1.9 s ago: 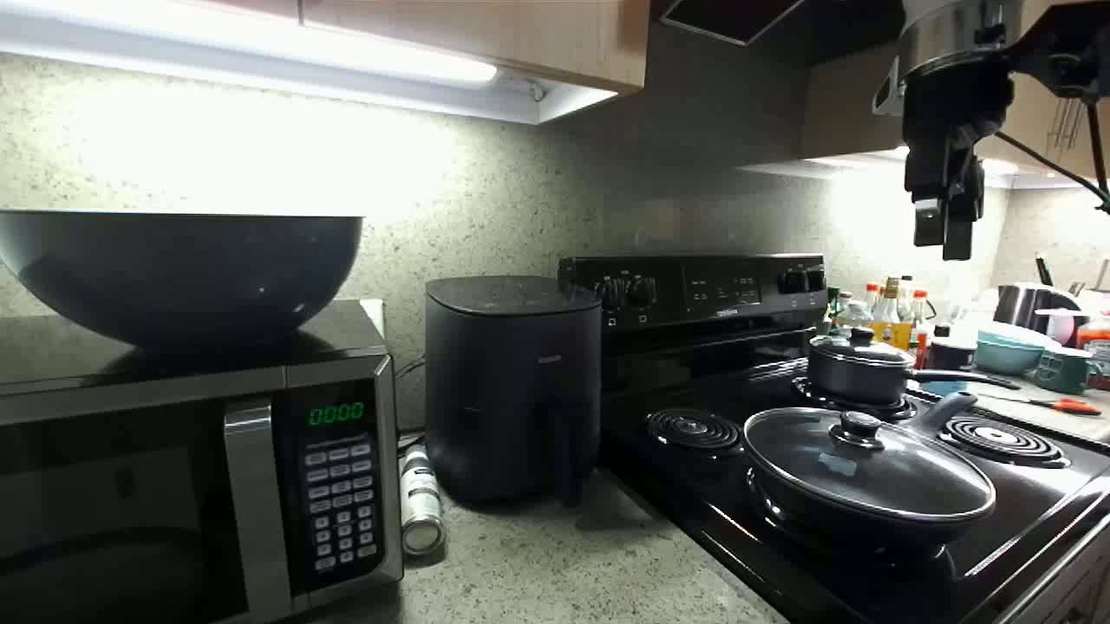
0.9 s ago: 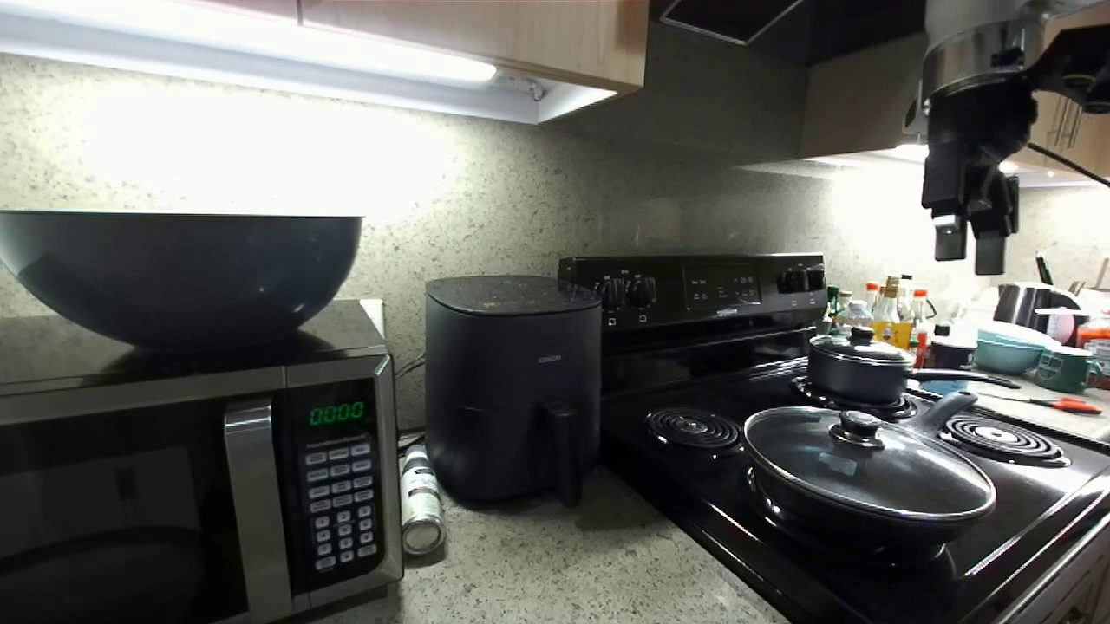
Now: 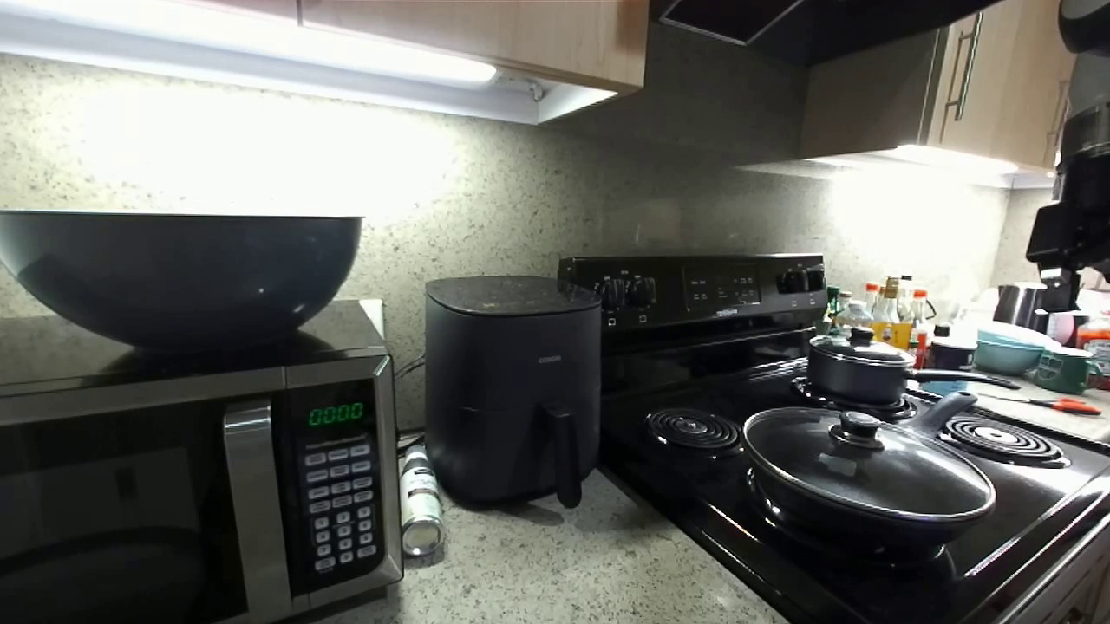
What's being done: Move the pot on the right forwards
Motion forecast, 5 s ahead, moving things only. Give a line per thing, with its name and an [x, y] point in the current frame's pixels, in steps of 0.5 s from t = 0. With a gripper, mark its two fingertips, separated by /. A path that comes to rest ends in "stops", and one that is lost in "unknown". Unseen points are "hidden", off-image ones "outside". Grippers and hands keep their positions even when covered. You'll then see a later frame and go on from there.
gripper: outside/[1060, 315] [1084, 349]/[998, 329] outside/[1059, 363] outside/[1050, 361] outside/[1087, 377] outside/[1089, 385] outside/[1068, 375] outside/[1063, 376] outside/[1049, 374] [1072, 362]/[1028, 372] [1048, 361]/[1007, 370]

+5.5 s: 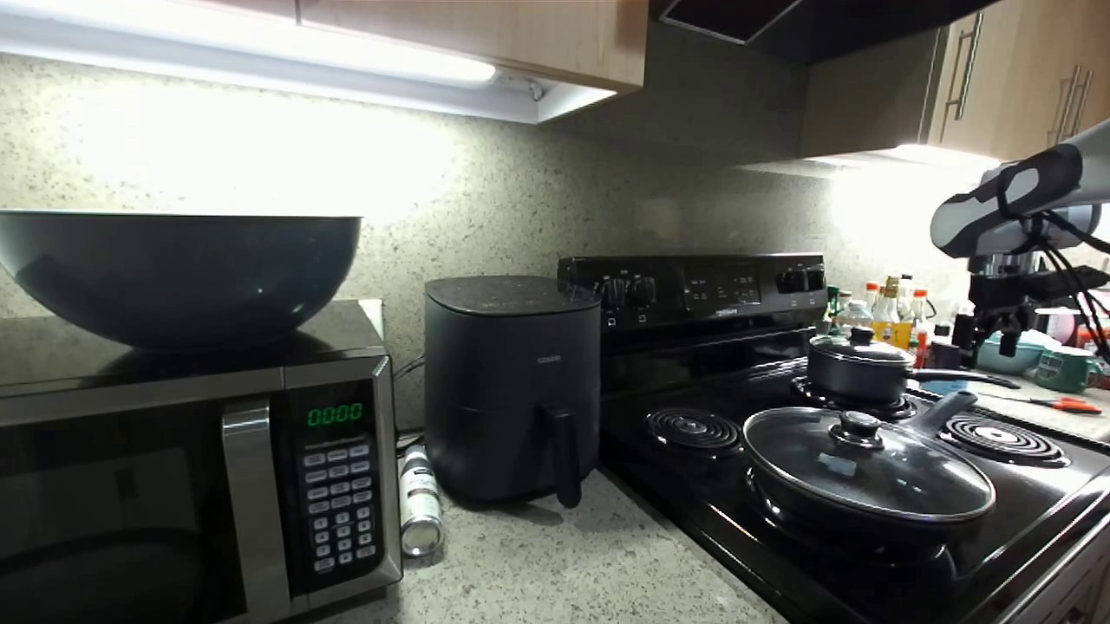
black saucepan with glass lid: [864, 369] [864, 369] [864, 369] [864, 369] [864, 369] [868, 369] [898, 369] [907, 368] [901, 364] stops
gripper: [1007, 356]/[970, 367] [992, 360]/[960, 371] [1011, 375]/[979, 384] [1002, 374]/[972, 383] [984, 380]/[960, 389] [983, 394]/[971, 399] [1032, 396]/[1031, 396] [1051, 391]/[1040, 395] [1032, 375]/[1027, 376] [1026, 380]/[1025, 380] [1020, 392]/[999, 401]

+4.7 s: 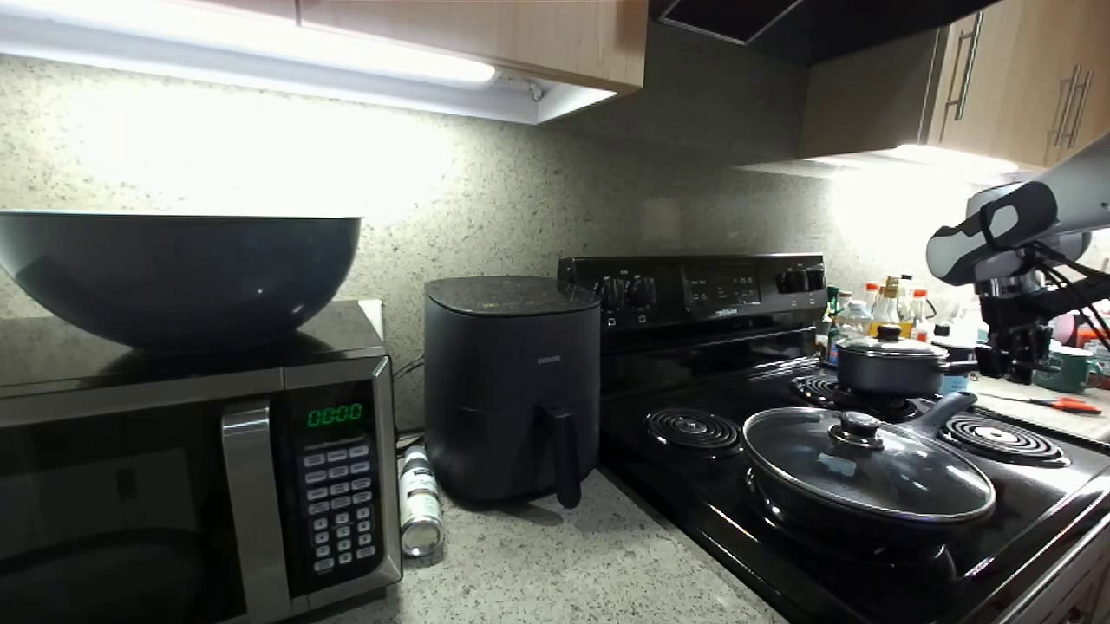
gripper: [1024, 385]/[1017, 388] [1020, 389]/[995, 401] [1018, 380]/[982, 396] [988, 382]/[953, 395] [982, 391]/[963, 398] [992, 394]/[990, 395] [1003, 401]/[1003, 401] [1022, 400]/[1022, 400] [1025, 407]/[1025, 407] [1068, 439]/[1068, 439] [1079, 437]/[1073, 440]

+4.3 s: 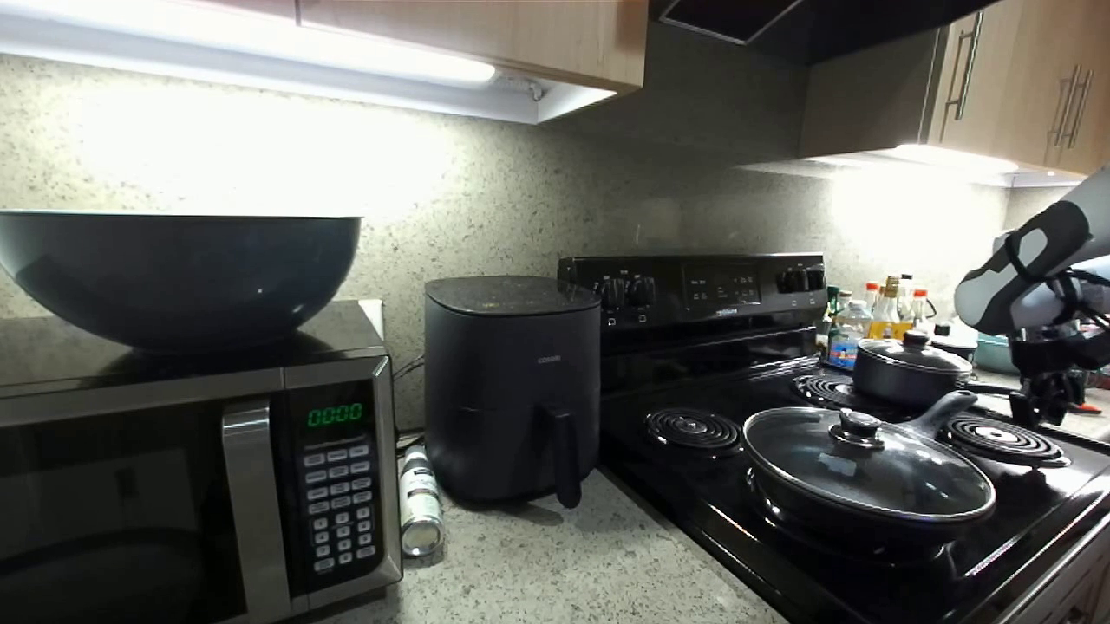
gripper: [1052, 432]/[1052, 432] [1080, 439]/[1080, 440] [1077, 421]/[1058, 430] [1077, 393]/[1041, 412] [1059, 393]/[1021, 410] [1050, 395]/[1013, 411] [1061, 392]/[1023, 407] [1047, 398]/[1026, 406] [1036, 403]/[1029, 406] [1078, 425]/[1078, 425] outside/[1106, 428]

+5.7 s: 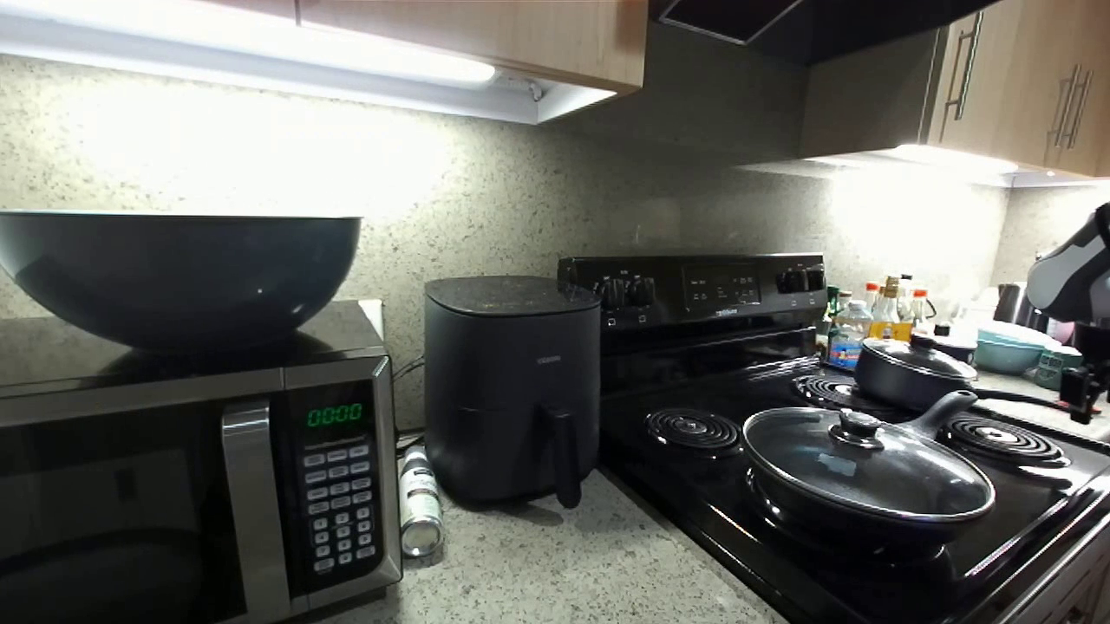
gripper: outside/[1081, 422] [1104, 395]/[1065, 413] [1071, 399]/[1037, 418] [1058, 405]/[1036, 417] [1056, 411]/[1051, 414] [1072, 413]/[1071, 414] [1080, 411]/[1070, 418] [1072, 405]/[1052, 419] [1050, 388]/[1018, 410] [1014, 383]/[991, 407] [995, 388]/[982, 404]

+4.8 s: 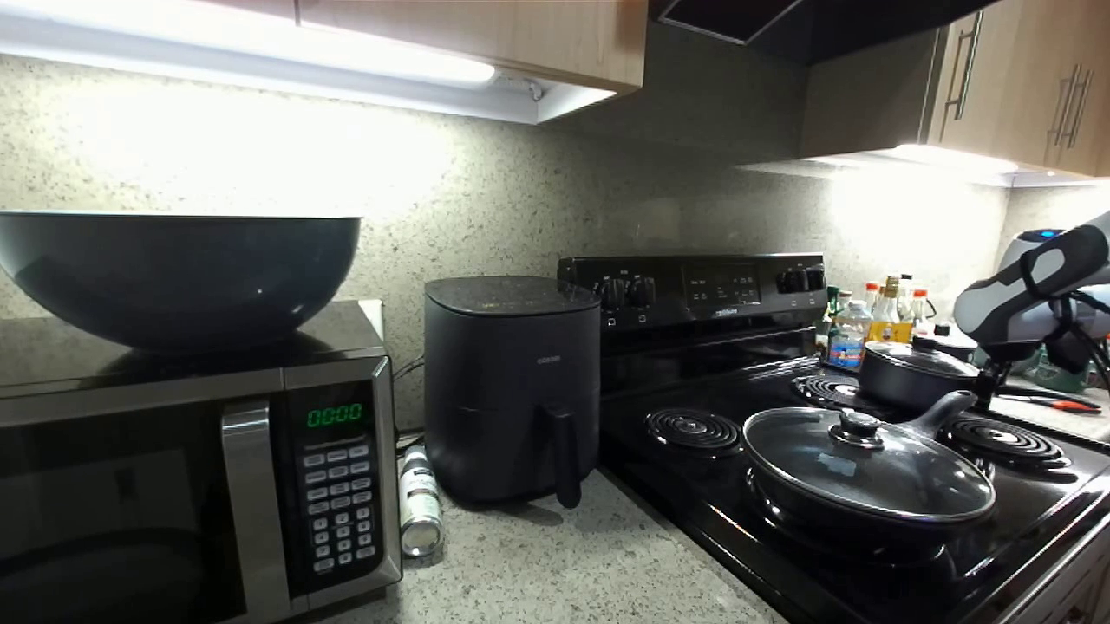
black saucepan with glass lid: [924, 376] [924, 376] [943, 380] [963, 385] [974, 389] [983, 392] [987, 393] [993, 398] [1007, 405] [1023, 409] [1018, 407]
gripper: [998, 385]/[981, 405] [991, 392]/[984, 402] [1015, 402]/[1014, 403] [1033, 405]/[1031, 407] [1023, 409]/[1022, 411] [1061, 422]/[1060, 423] [1052, 428]/[1051, 430] [1053, 433]/[1052, 435] [1070, 439]/[1069, 442] [1108, 432]/[1108, 434] [1087, 434]/[1087, 437]

